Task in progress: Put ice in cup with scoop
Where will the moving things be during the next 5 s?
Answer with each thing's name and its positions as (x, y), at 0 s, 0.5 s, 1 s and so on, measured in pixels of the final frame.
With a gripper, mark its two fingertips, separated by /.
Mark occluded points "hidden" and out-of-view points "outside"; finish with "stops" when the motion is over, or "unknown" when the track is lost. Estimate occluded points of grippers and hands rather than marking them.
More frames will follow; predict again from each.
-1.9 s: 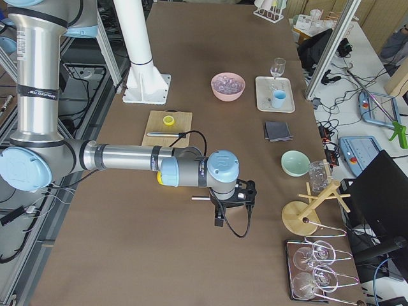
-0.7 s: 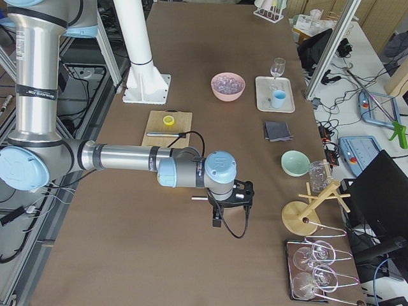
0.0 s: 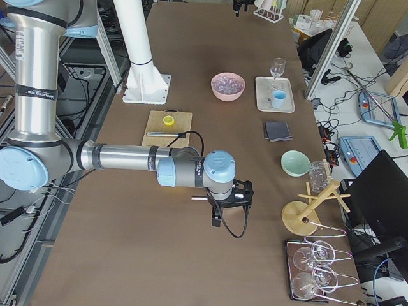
metal scoop: (223, 198) (223, 198) (223, 198) (223, 198) (223, 198) (223, 198) (223, 198) (223, 198) (223, 196) (222, 195) (234, 174)
left gripper: (216, 225)/(217, 201) (214, 219)/(215, 197) (212, 213)/(213, 192) (208, 211)/(210, 190) (204, 211)/(205, 191) (200, 210)/(201, 192) (199, 208)/(199, 191) (198, 206)/(198, 192) (197, 203)/(197, 193) (195, 200)/(196, 194) (212, 182)/(211, 178)
right gripper: (237, 17)/(246, 11) (228, 28)/(239, 25) (220, 40)/(233, 39) (216, 50)/(230, 50) (215, 60)/(230, 59) (216, 68)/(231, 68) (219, 73)/(235, 73) (219, 75)/(235, 75) (221, 76)/(232, 76) (223, 77)/(228, 77) (223, 77)/(227, 77)

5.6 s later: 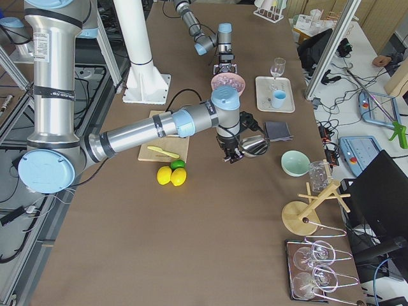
metal scoop: (250, 148) (244, 133) (239, 118) (234, 104) (229, 90) (226, 82) (227, 81) (227, 81) (227, 83) (227, 85) (227, 87)
left gripper: (233, 160)/(229, 157) (233, 144)/(229, 142) (232, 127)/(228, 125) (229, 108)/(225, 106) (226, 88)/(222, 88) (225, 77)/(221, 77) (226, 76)/(222, 76) (227, 75)/(223, 75) (227, 77)/(223, 77) (228, 79)/(223, 79) (227, 83)/(223, 83)

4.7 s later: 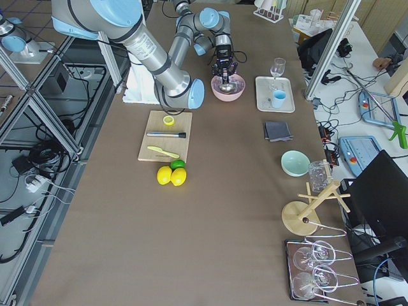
left gripper: (228, 80)/(223, 80) (227, 84)/(222, 84) (226, 89)/(221, 89) (225, 91)/(221, 91) (225, 93)/(221, 93) (225, 94)/(221, 94) stops

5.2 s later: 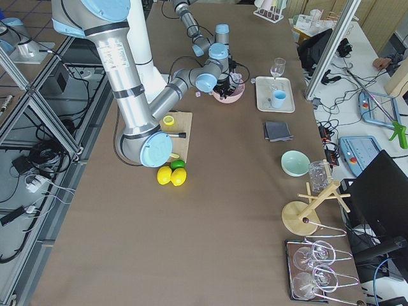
metal scoop: (233, 83) (242, 83) (253, 83) (267, 87) (277, 90) (277, 91) (276, 93) (275, 93) (274, 93) (274, 92) (268, 107)
left gripper: (226, 96)/(222, 95) (234, 96)/(230, 94) (242, 95)/(238, 93) (256, 98)/(253, 96) (266, 100)/(263, 97) (268, 98)/(264, 95) (270, 95)/(266, 93) (270, 94)/(266, 91) (270, 92)/(266, 90) (270, 91)/(266, 89) (261, 108)/(258, 105)
right gripper: (221, 78)/(226, 78) (218, 77)/(228, 77) (215, 76)/(229, 76) (215, 69)/(229, 69) (217, 61)/(231, 60) (227, 47)/(238, 45) (238, 33)/(245, 29) outside outside outside outside

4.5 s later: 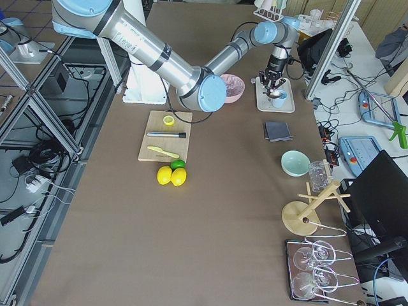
metal scoop: (273, 92) (268, 108) (262, 123) (250, 153) (236, 188) (229, 216) (226, 220) stops
left gripper: (270, 91)/(266, 89) (260, 108)/(257, 105) (250, 126)/(248, 122) (232, 155)/(231, 151) (212, 189)/(213, 185) (201, 215)/(202, 210) (199, 222)/(200, 214) (199, 226)/(199, 215) (199, 228)/(200, 213) (200, 231)/(201, 212) (200, 233)/(200, 212)

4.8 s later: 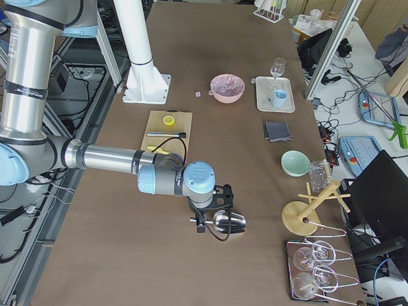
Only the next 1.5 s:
left gripper: (201, 232)/(201, 211) (198, 234)/(199, 212) (196, 236)/(197, 214) (194, 238)/(194, 215)

